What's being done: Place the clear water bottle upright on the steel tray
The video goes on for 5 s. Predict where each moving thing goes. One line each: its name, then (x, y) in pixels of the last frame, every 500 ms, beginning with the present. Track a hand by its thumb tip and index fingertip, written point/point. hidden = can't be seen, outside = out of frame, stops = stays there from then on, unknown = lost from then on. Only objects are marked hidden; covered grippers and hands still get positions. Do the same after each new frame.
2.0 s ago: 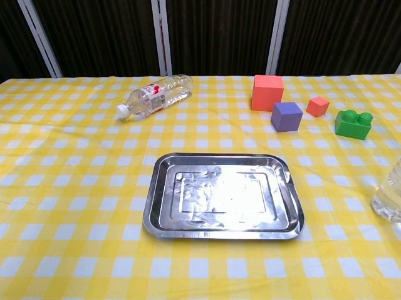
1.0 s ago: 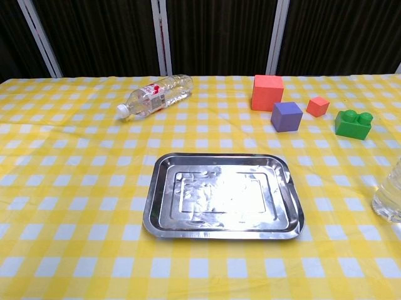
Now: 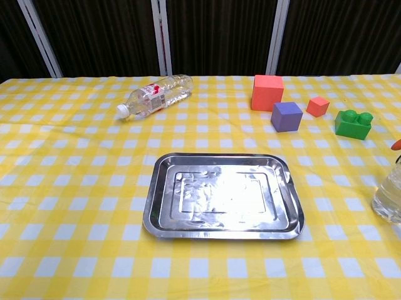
clear water bottle with white and green cap: (392, 193) (392, 193) (391, 190) (384, 175) (352, 143) (301, 140) (264, 126) (275, 101) (366, 77) (356, 91) (308, 91)
right robot hand: (400, 203)/(392, 148) (400, 200)/(388, 151) (400, 194)/(388, 155) (391, 187)/(381, 149) (338, 180)/(325, 142) (284, 181)/(275, 145) (247, 172)/(240, 133) (259, 146)/(254, 108) (357, 103)/(347, 72) (349, 119)/(335, 84) (292, 136)/(278, 99)

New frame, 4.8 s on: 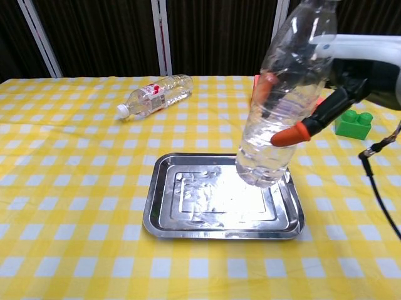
clear water bottle with white and green cap: (289, 91) (335, 91) (364, 66) (362, 19) (367, 54) (353, 58) (352, 28) (348, 79) (316, 117) (278, 138) (244, 138)
right robot hand: (271, 141)/(258, 101) (322, 130)/(308, 95) (362, 85)/(345, 62) (372, 15)/(351, 7) (366, 69)/(346, 38) (349, 77)/(329, 53) (360, 33)/(335, 19) (344, 109)/(321, 74) (302, 160)/(286, 124) (266, 178)/(256, 143) (232, 177)/(226, 141)

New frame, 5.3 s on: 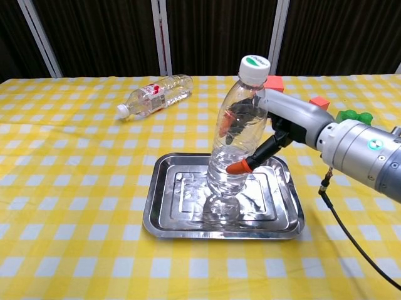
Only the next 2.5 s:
clear water bottle with white and green cap: (238, 131) (239, 139) (247, 151) (239, 155) (246, 152) (246, 152)
right robot hand: (226, 169)/(221, 135) (229, 179)/(222, 142) (239, 190)/(230, 151) (247, 202)/(226, 127) (294, 179)/(270, 113) (386, 172)/(348, 106)

